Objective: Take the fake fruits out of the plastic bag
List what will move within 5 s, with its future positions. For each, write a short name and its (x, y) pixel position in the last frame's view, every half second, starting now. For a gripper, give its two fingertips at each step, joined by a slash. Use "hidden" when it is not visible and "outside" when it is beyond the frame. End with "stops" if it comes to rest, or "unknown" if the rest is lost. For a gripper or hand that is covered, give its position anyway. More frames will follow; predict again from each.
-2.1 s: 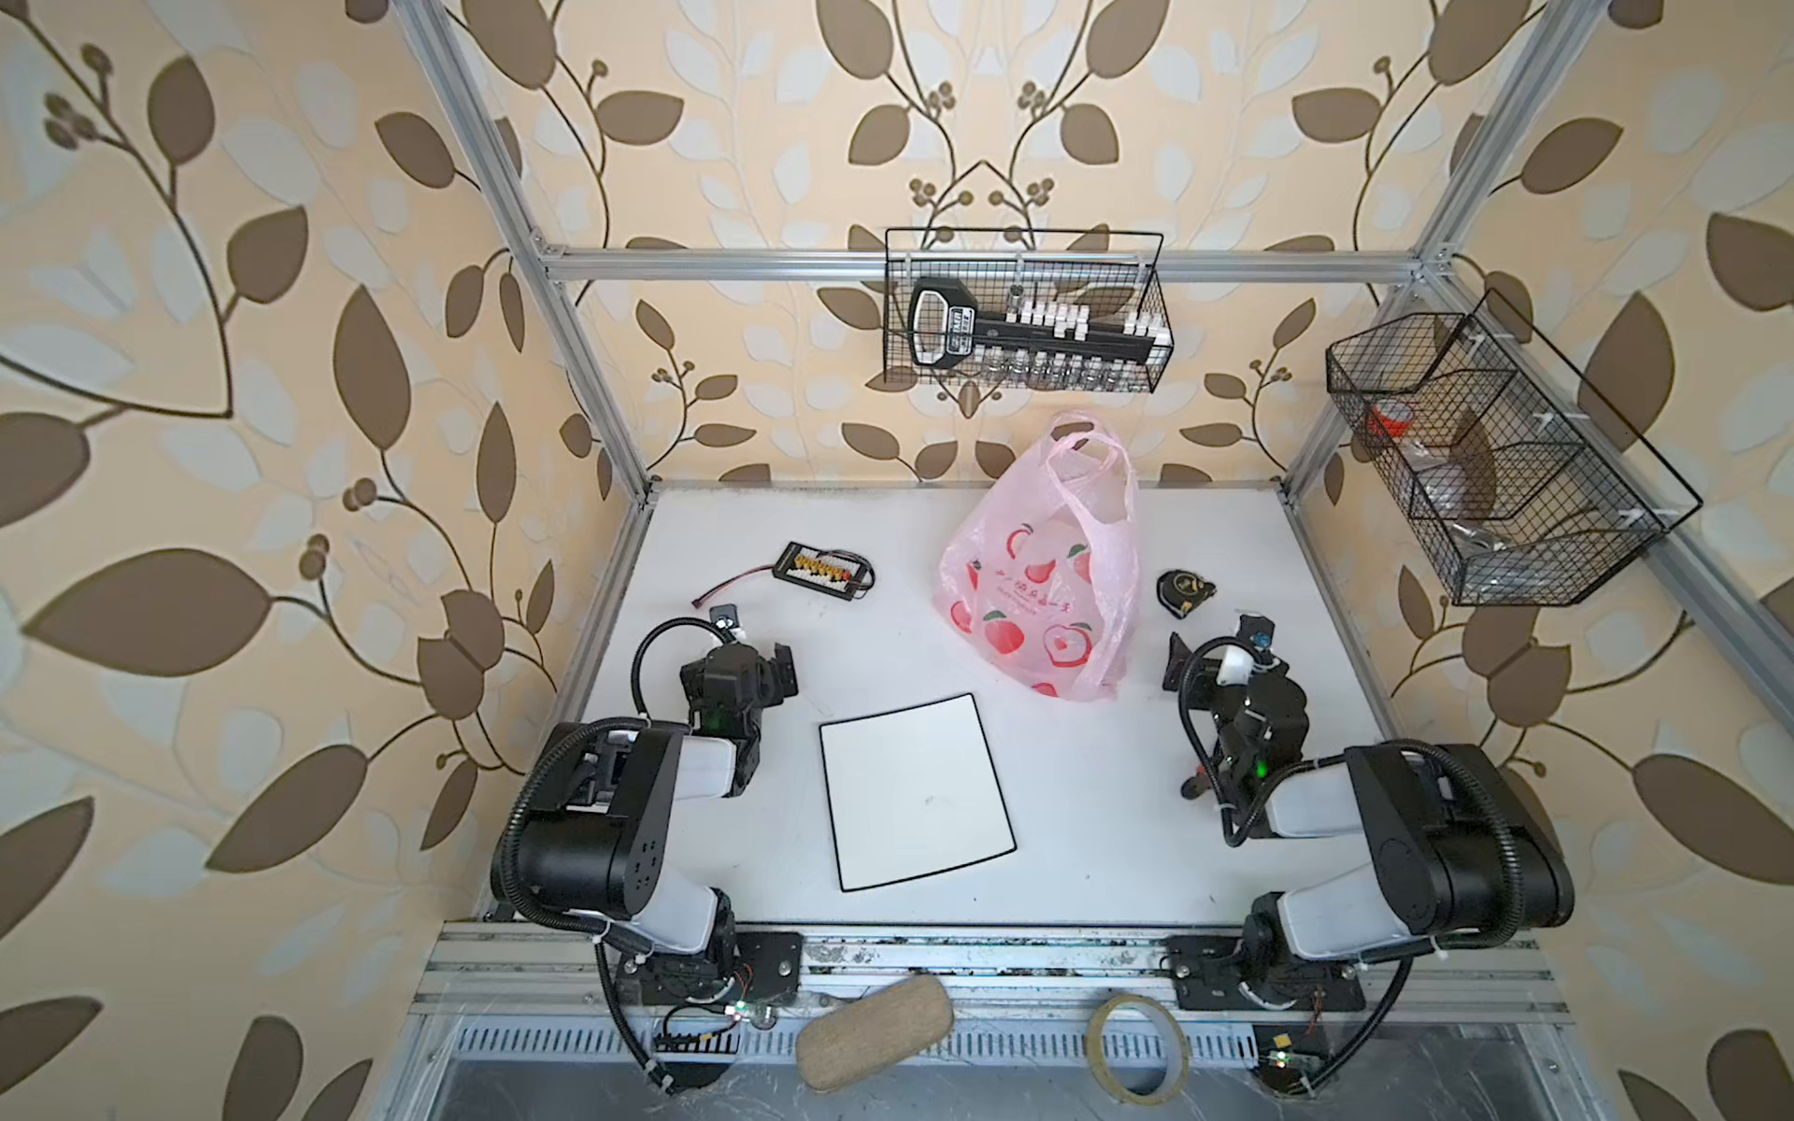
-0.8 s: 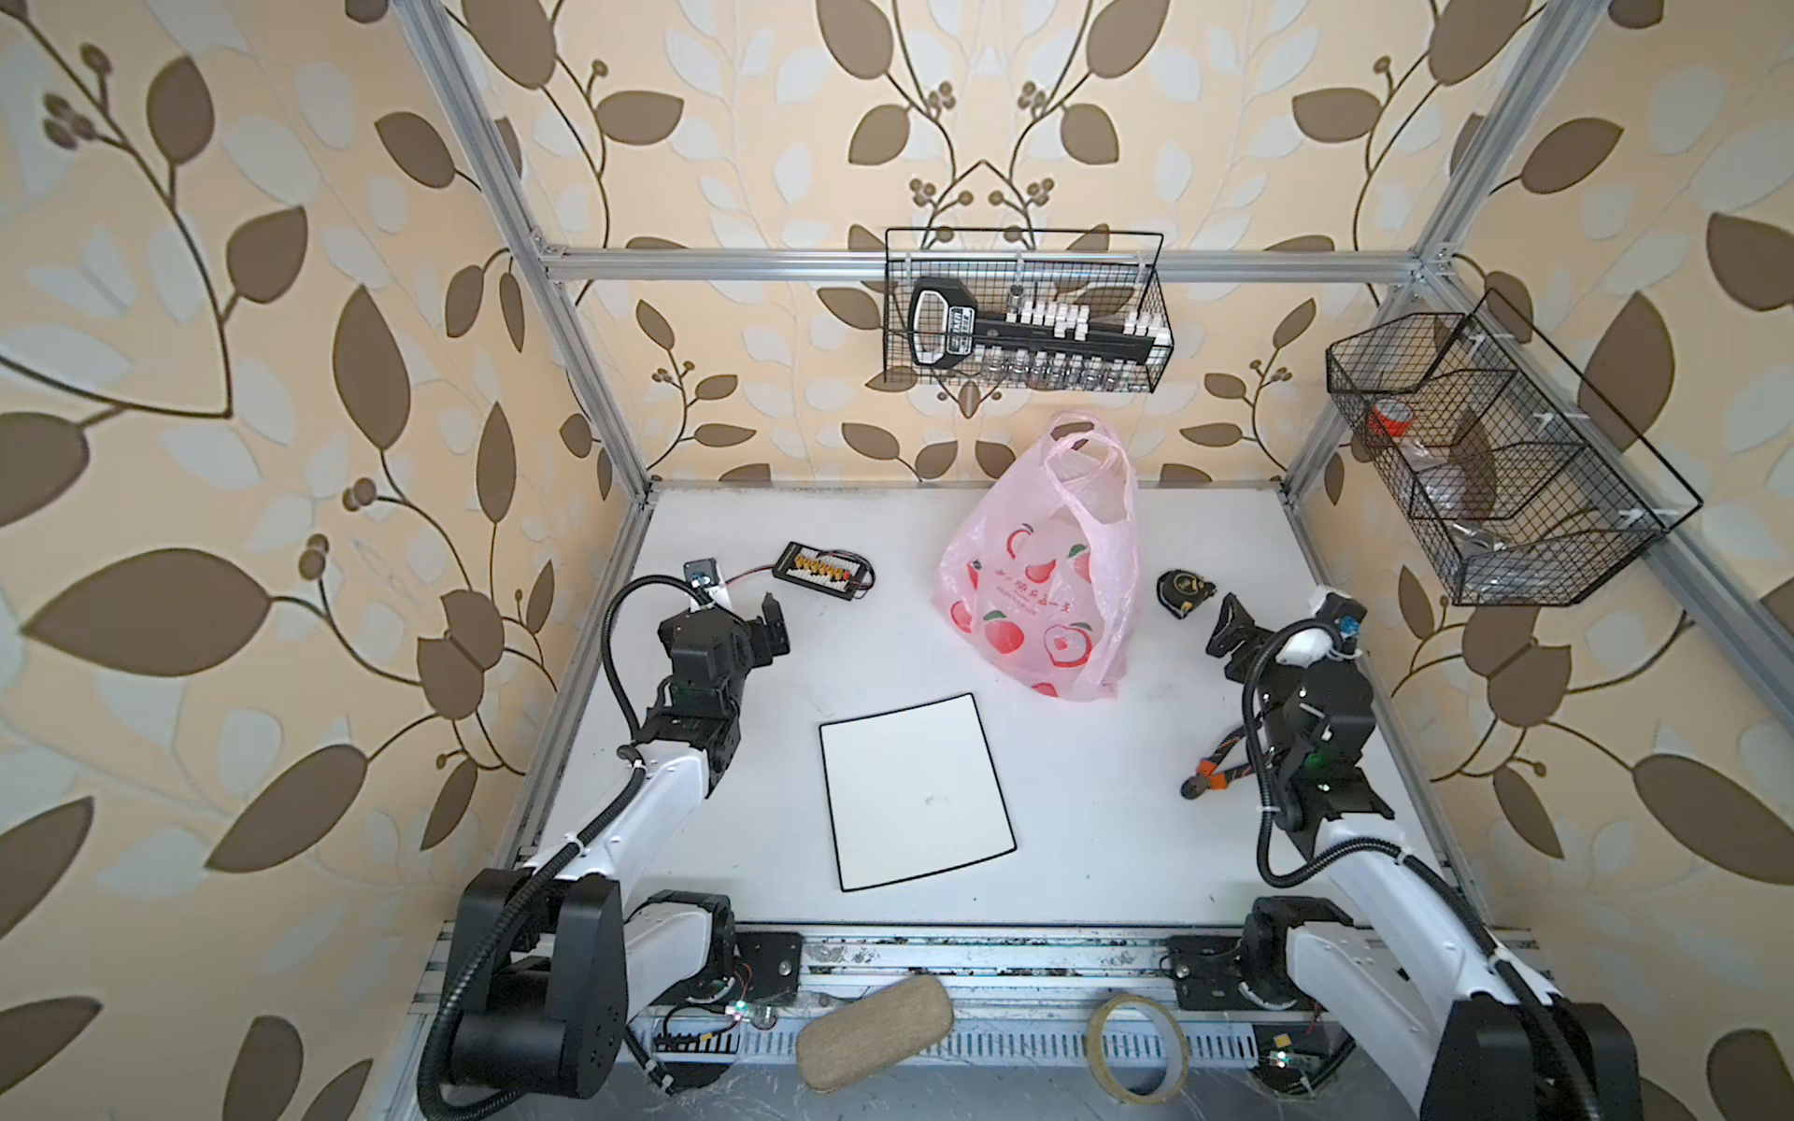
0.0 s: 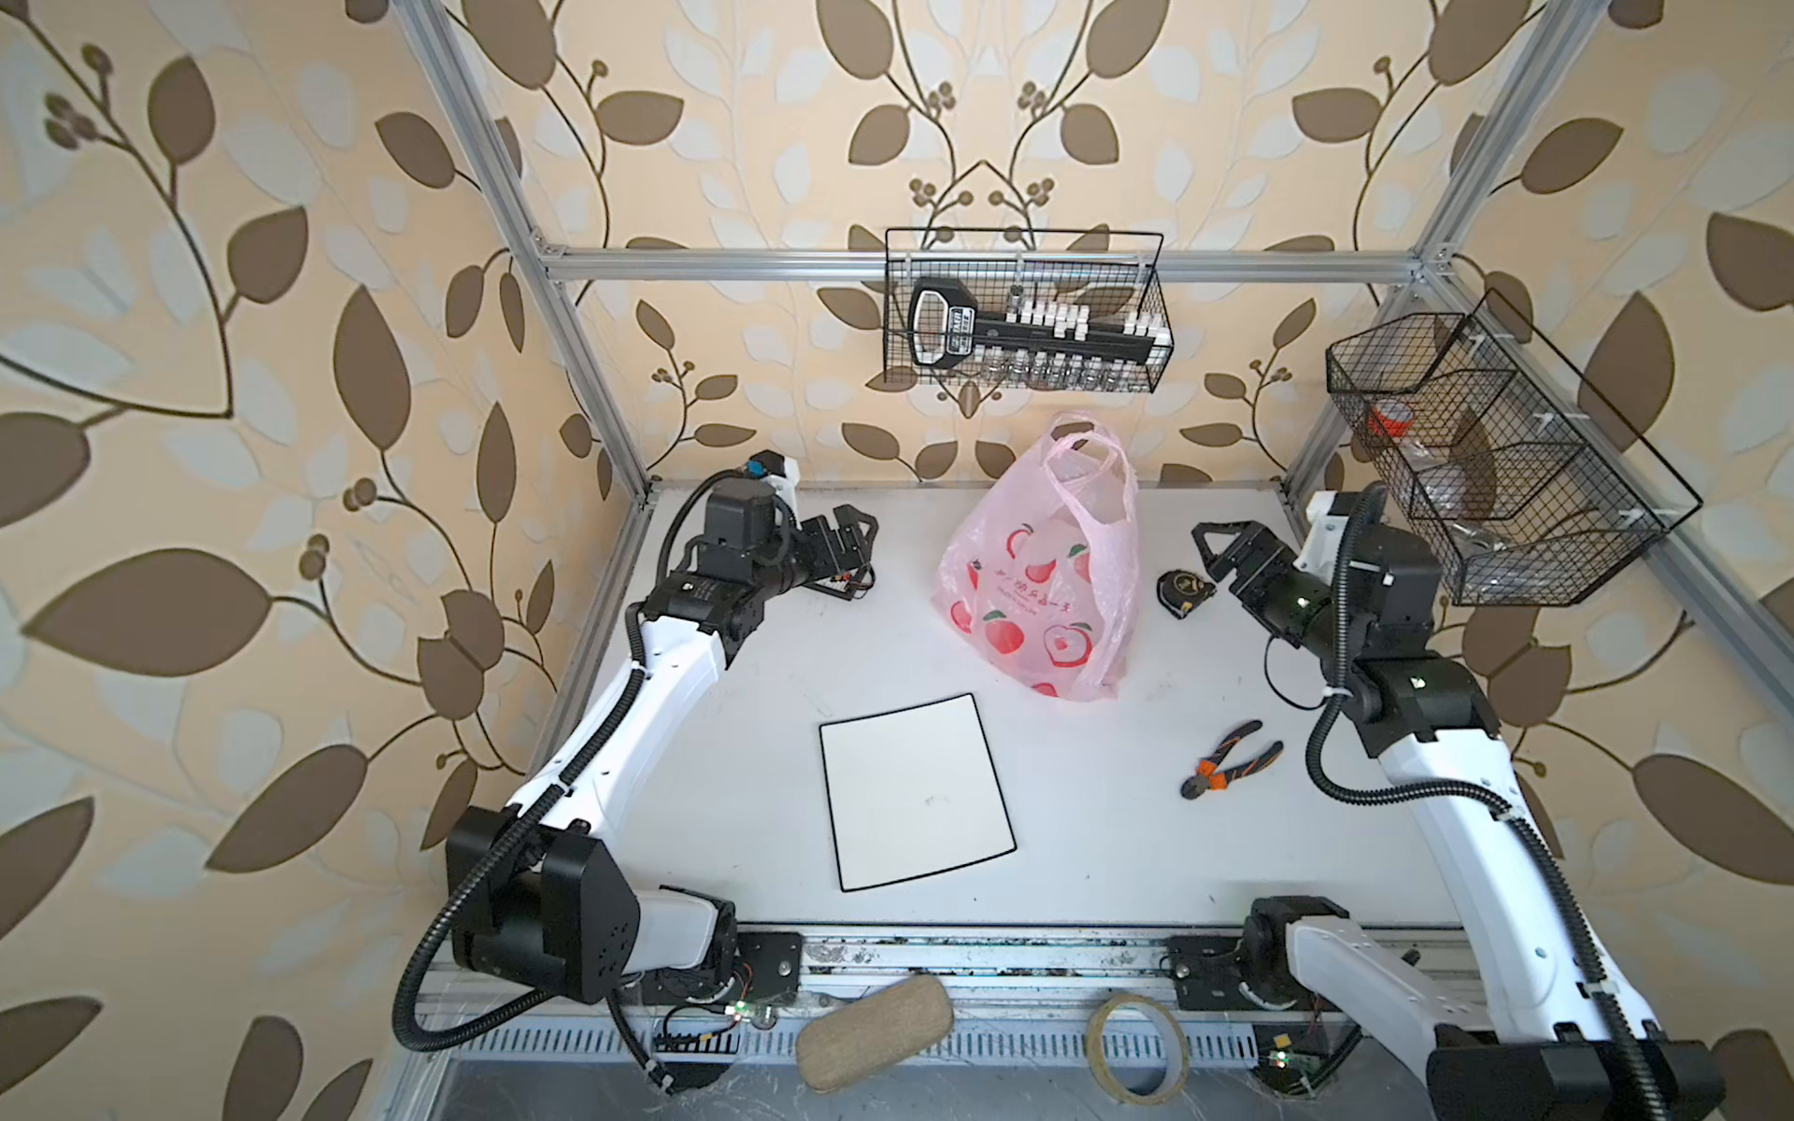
pink plastic bag: (1046, 572) (1046, 572) (1046, 573) (1041, 576) (1032, 581) (1025, 584) (1014, 586) (1009, 585) (1010, 588) (1021, 603) (1037, 608)
left gripper: (849, 541)/(872, 516) (911, 567)/(921, 534) (901, 575)/(910, 544) (894, 569)/(905, 538) (912, 546)/(924, 516) (989, 513)/(1000, 485) (1062, 495)/(1073, 467) (1068, 485)/(1076, 462) (1053, 467)/(1058, 456) (1020, 513)/(1025, 505) (978, 583)/(981, 575)
right gripper: (1194, 530)/(1217, 566) (1083, 458)/(1109, 487) (1035, 435)/(1054, 457) (1050, 461)/(1060, 473) (1081, 530)/(1087, 538) (1057, 617)/(1062, 625) (1020, 661)/(1025, 670) (1007, 673)/(1013, 682) (1026, 670)/(1032, 679) (1094, 619)/(1103, 633) (1147, 544)/(1163, 569)

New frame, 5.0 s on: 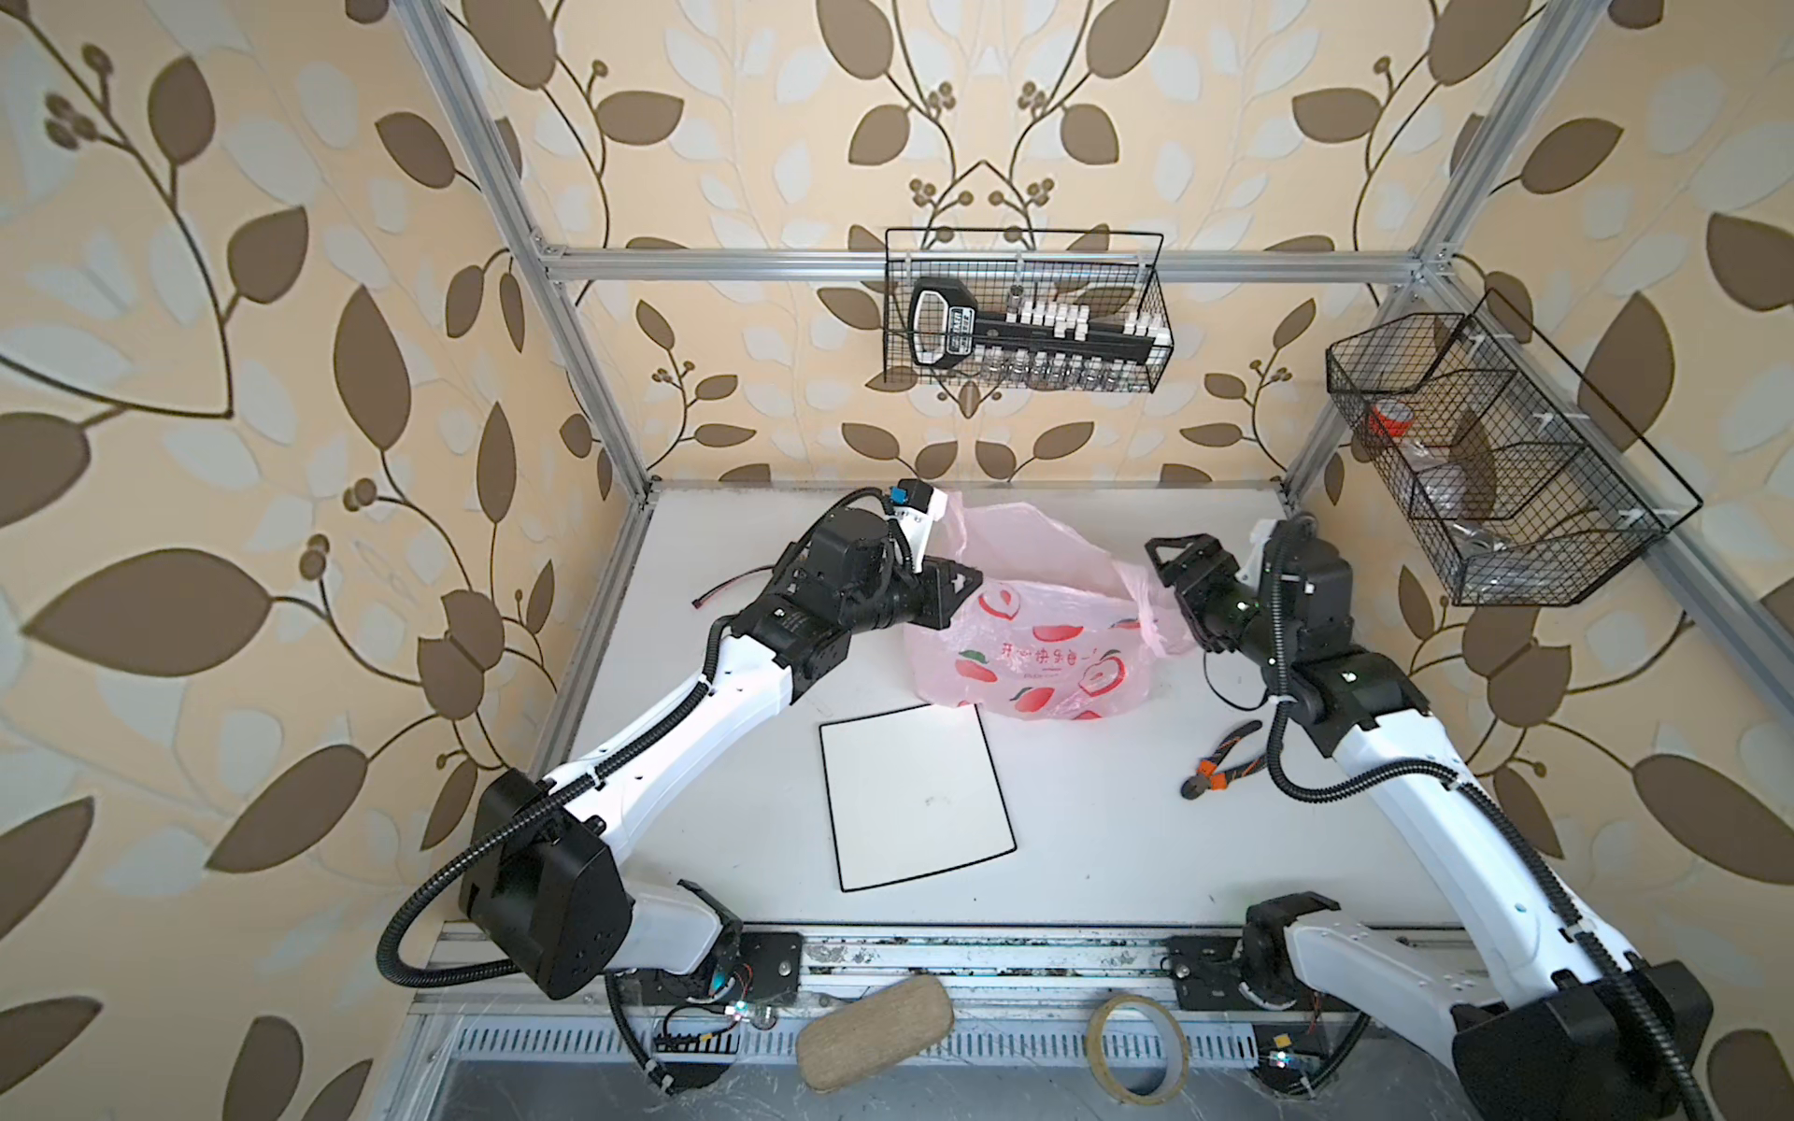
pink plastic bag: (1037, 608) (1043, 617) (1037, 616) (1037, 614) (1032, 569) (1048, 586) (1061, 544) (1074, 502) (1069, 581) (1069, 605) (1070, 609)
left gripper: (978, 583)/(981, 575) (973, 577)/(975, 572) (969, 580)/(971, 575) (959, 583)/(961, 575) (973, 457)/(975, 448) (978, 560)/(981, 552) (978, 479)/(981, 471) (978, 398)/(981, 390) (987, 570)/(990, 562) (987, 604)/(990, 596) (984, 591)/(987, 583)
right gripper: (1147, 544)/(1163, 569) (1225, 530)/(1239, 580) (1100, 652)/(1129, 681) (1110, 622)/(1121, 639) (1124, 415)/(1130, 423) (1147, 521)/(1152, 530) (1161, 432)/(1166, 440) (1175, 342)/(1180, 350) (1168, 512)/(1173, 520) (1188, 540)/(1194, 571) (1182, 537)/(1193, 588)

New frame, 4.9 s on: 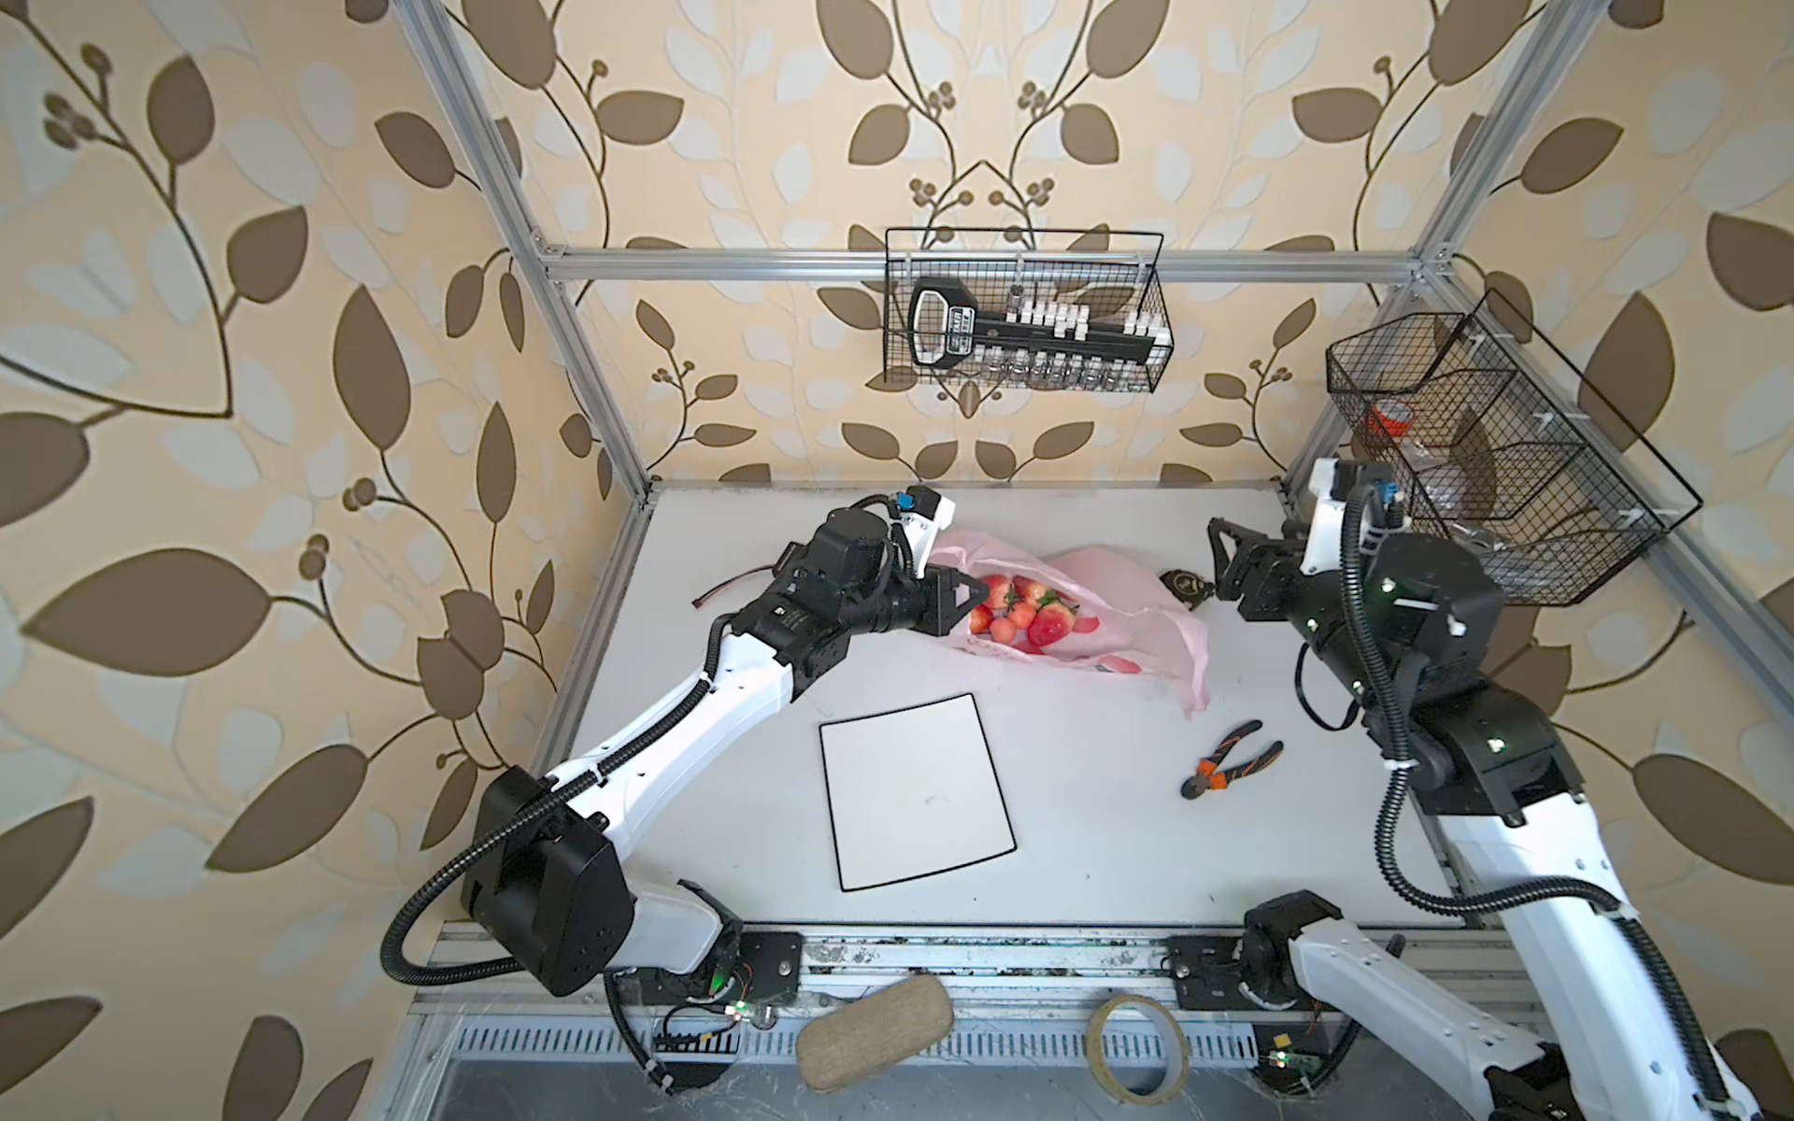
pink plastic bag: (1071, 608) (1069, 610) (1063, 611) (1053, 612) (1038, 613) (1026, 613) (1014, 624) (1006, 625) stops
large fake strawberry: (1051, 625) (1047, 627) (1039, 629) (1030, 631) (1021, 633) stops
small red fruit with stem: (1004, 631) (1001, 631) (997, 632) (990, 634) (979, 639) (972, 640) stops
small red fruit with leaves: (1020, 611) hidden hidden hidden (994, 622) (989, 623) stops
left gripper: (984, 591)/(987, 583) (984, 591)/(987, 583) (976, 597)/(979, 588) (964, 606)/(966, 598) (949, 623)/(951, 615) (940, 634)/(943, 626) (931, 666)/(934, 657) (928, 675)/(931, 667) (928, 675)/(931, 667) (922, 670)/(925, 661) (916, 659)/(919, 651)
right gripper: (1211, 521)/(1219, 577) (1067, 601)/(1089, 630) (1026, 619)/(1049, 646) (1021, 616)/(1040, 647) (1009, 611)/(1025, 642) (995, 602)/(1008, 635) (995, 612)/(1003, 644) stops

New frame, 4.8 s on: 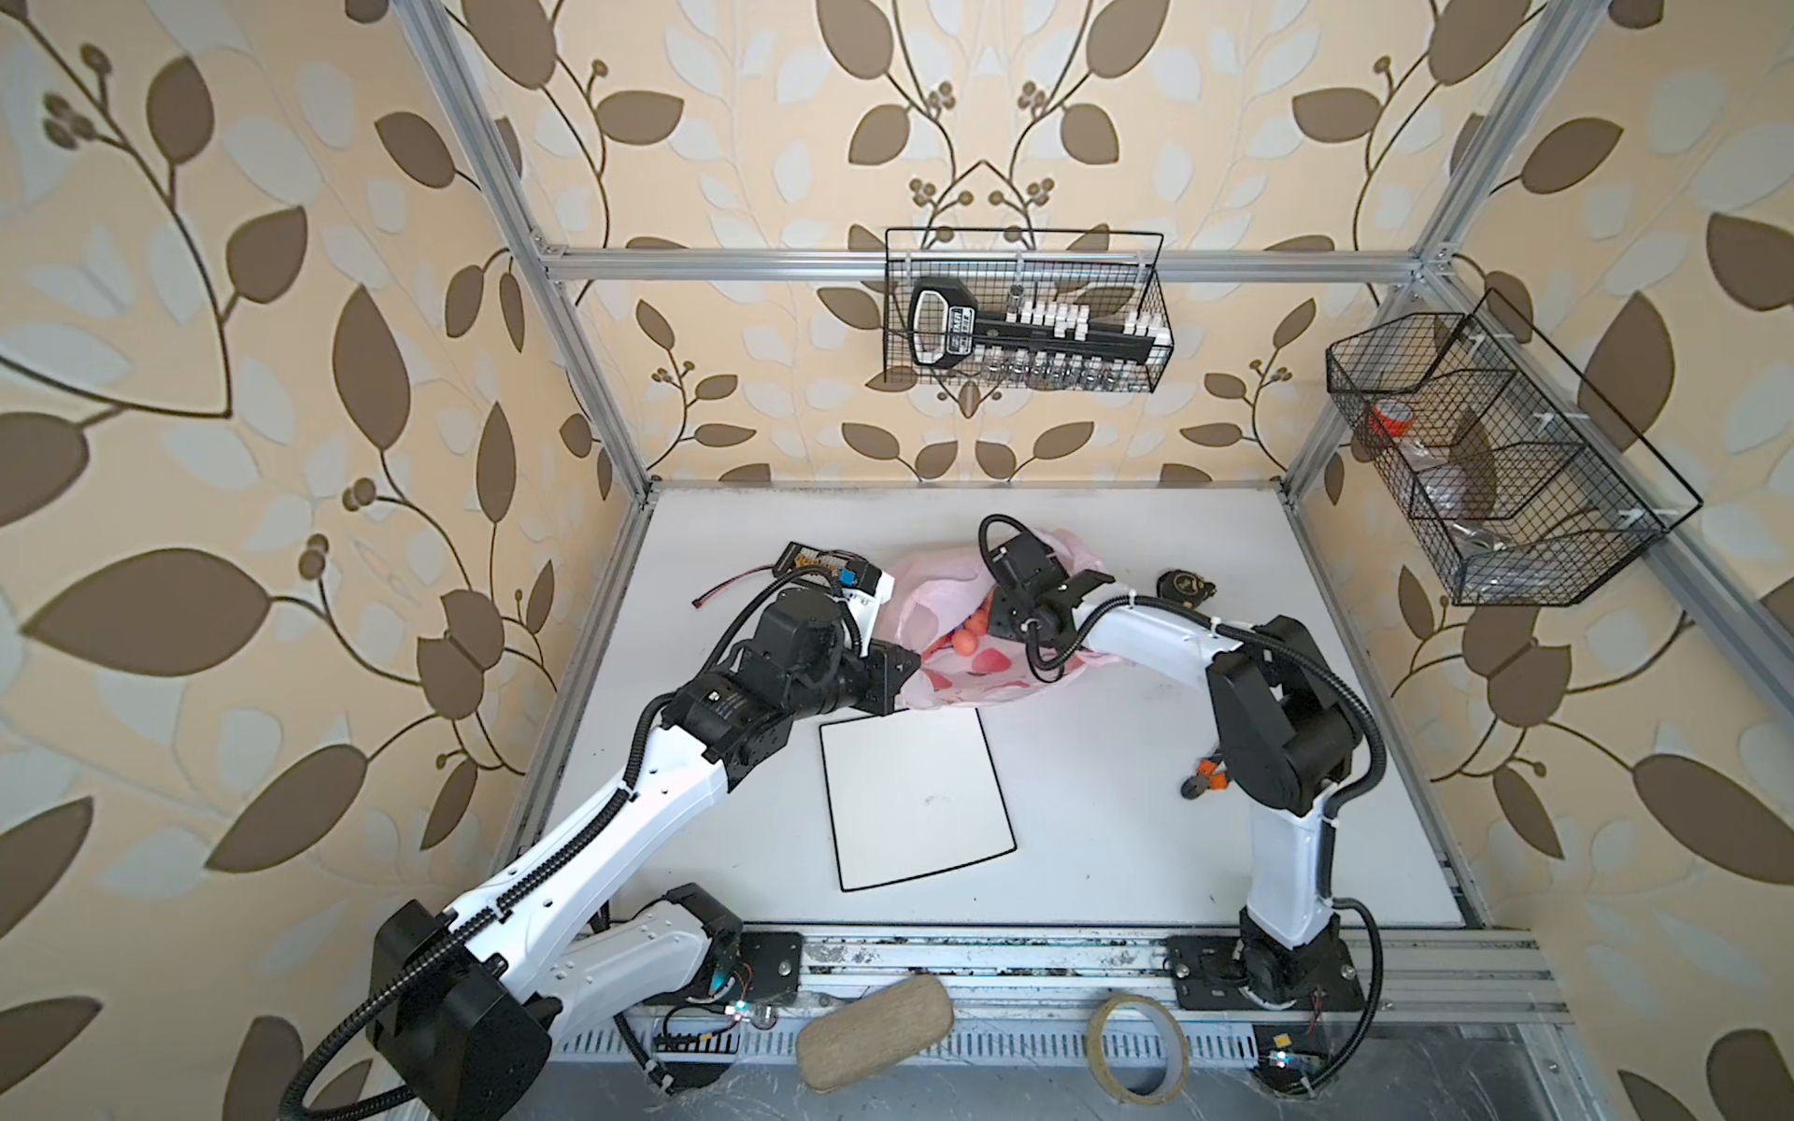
large fake strawberry: (1009, 625) (1006, 642) (989, 698) (958, 793) stops
right gripper: (992, 614)/(1004, 639) (991, 631)/(1005, 657) (980, 686)/(991, 717) (959, 777)/(960, 816) (953, 785)/(956, 824) (951, 785)/(954, 826) (966, 778)/(964, 825) (975, 692)/(988, 734) (977, 645)/(993, 683) (979, 637)/(991, 673) (976, 626)/(984, 663)

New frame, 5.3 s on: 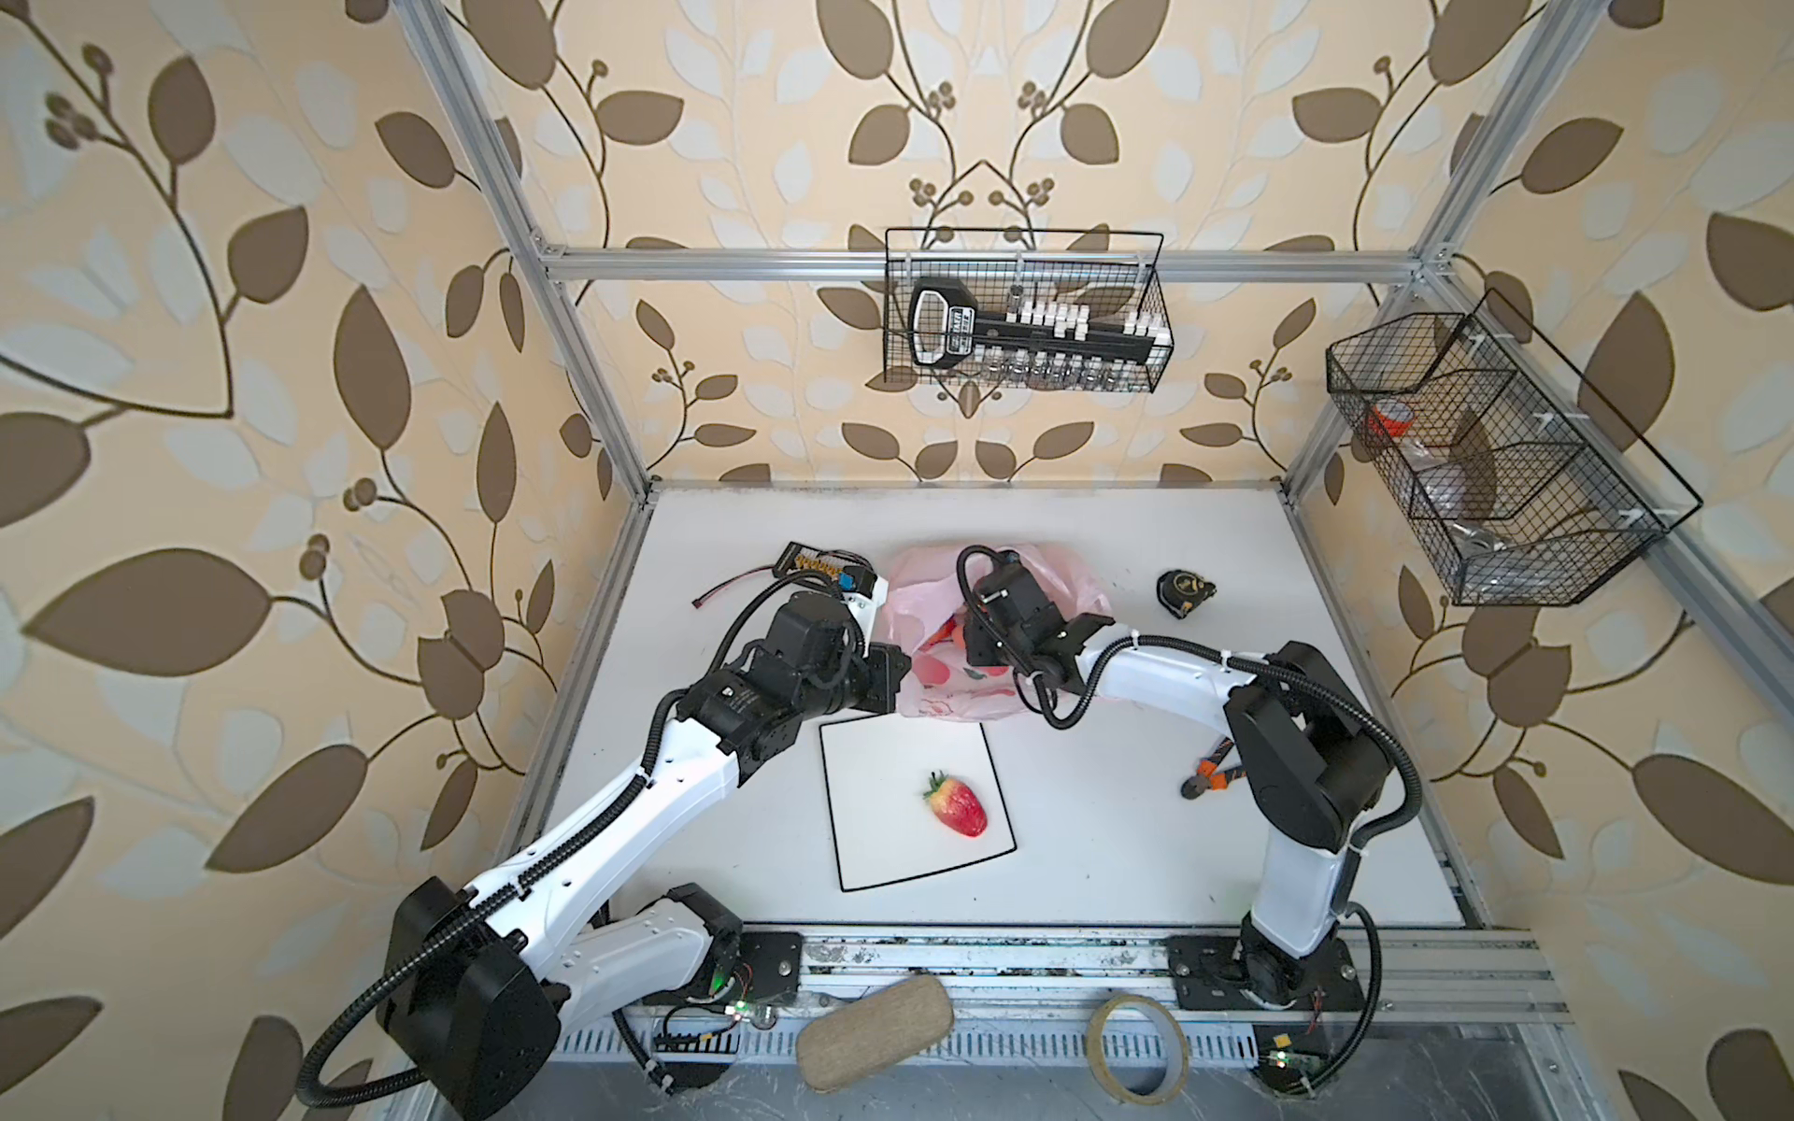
pink plastic bag: (998, 628) (995, 625) (988, 623) (992, 627) (998, 634) (1005, 640) (1014, 643) (1023, 646) stops
small red fruit with stem: hidden hidden hidden hidden hidden (996, 664) (961, 736) (925, 807) (914, 835) stops
right gripper: (970, 619)/(975, 656) (956, 617)/(959, 650) (951, 619)/(954, 648) (964, 626)/(969, 653) (981, 635)/(990, 659) (989, 655)/(999, 678) (956, 723)/(965, 750) (924, 791)/(930, 821) (911, 818)/(917, 849) (923, 794)/(935, 836) (957, 739)/(991, 780)

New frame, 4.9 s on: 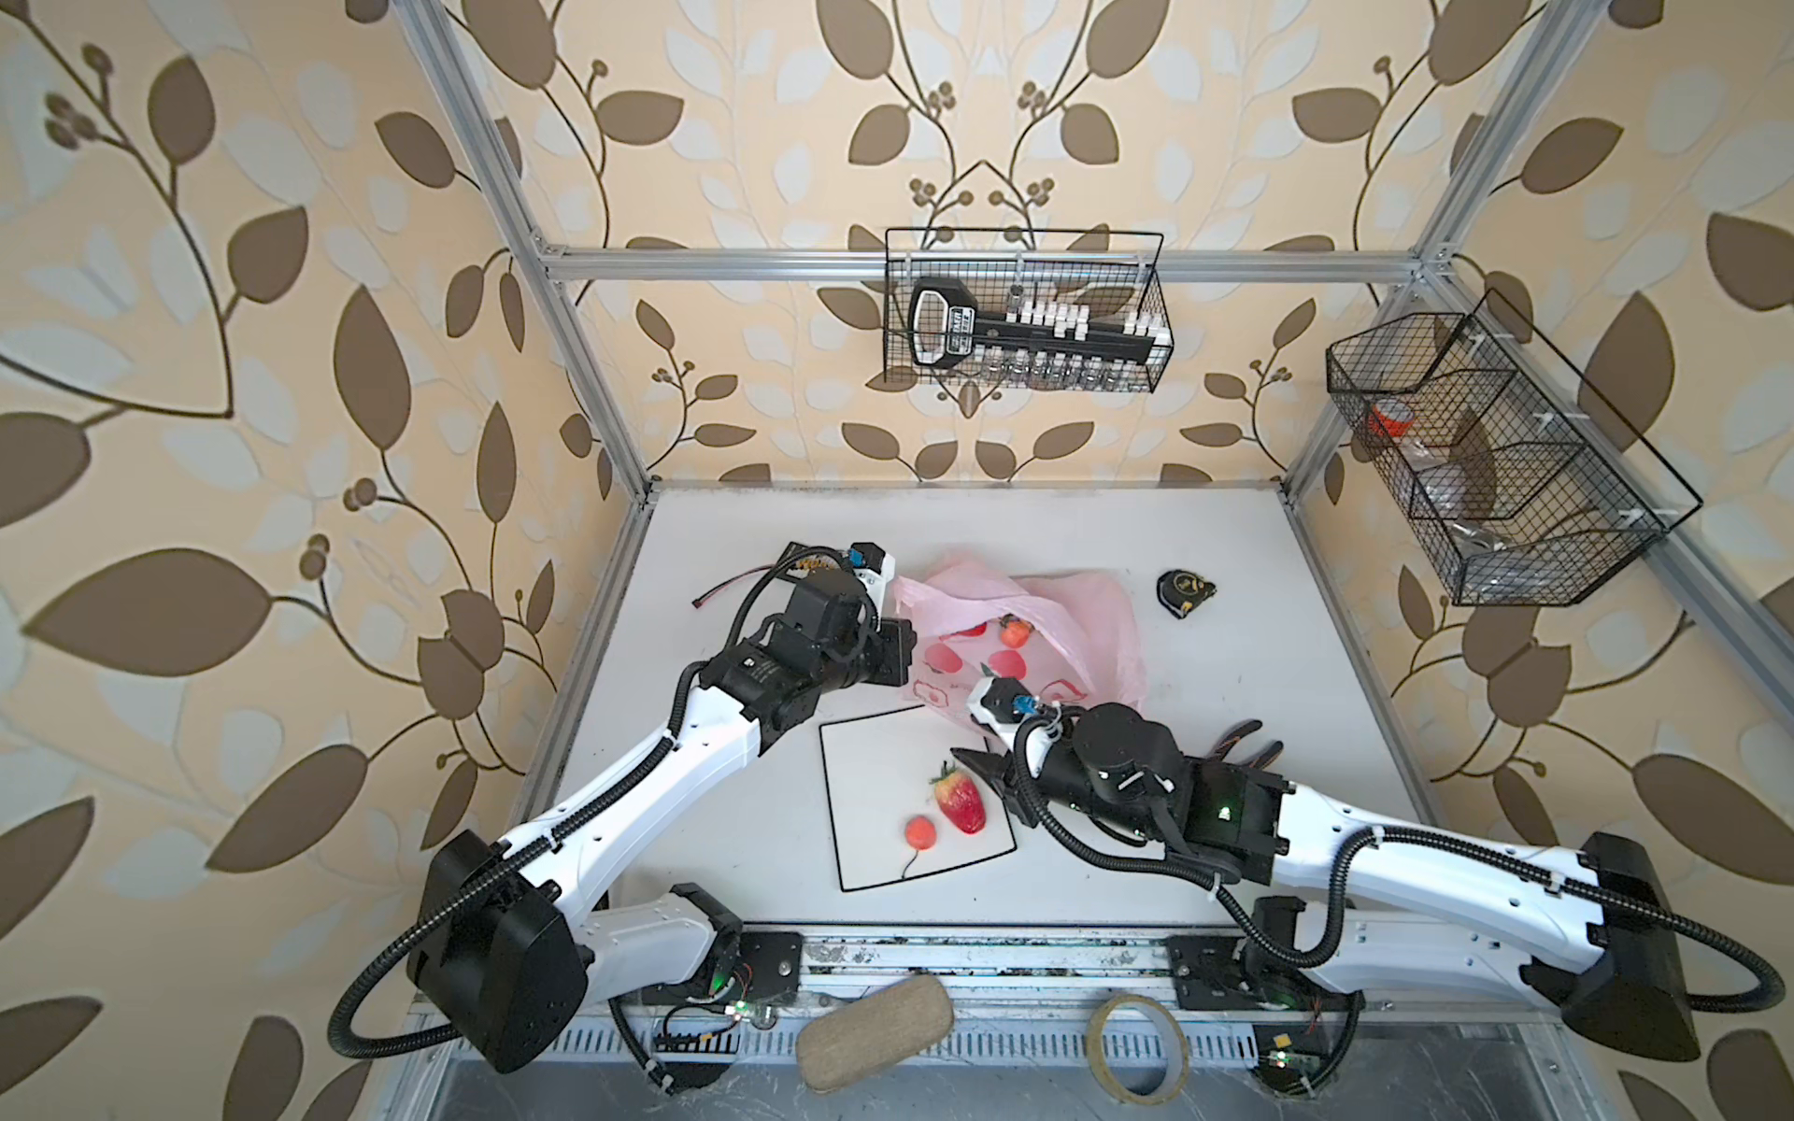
pink plastic bag: (1023, 656) (1026, 661) (1028, 663) (1029, 644) (1037, 618) stops
small red fruit with leaves: (1015, 631) hidden hidden hidden hidden hidden hidden hidden hidden (1004, 704) (939, 785)
right gripper: (953, 751)/(990, 793) (984, 661)/(1004, 698) (971, 643)/(980, 676) (988, 618)/(996, 646) (991, 610)/(999, 637) (985, 604)/(991, 629) (986, 605)/(992, 628) (999, 606)/(1005, 629) (1013, 624)/(1019, 646) (991, 692)/(1002, 718) (936, 771)/(936, 802)

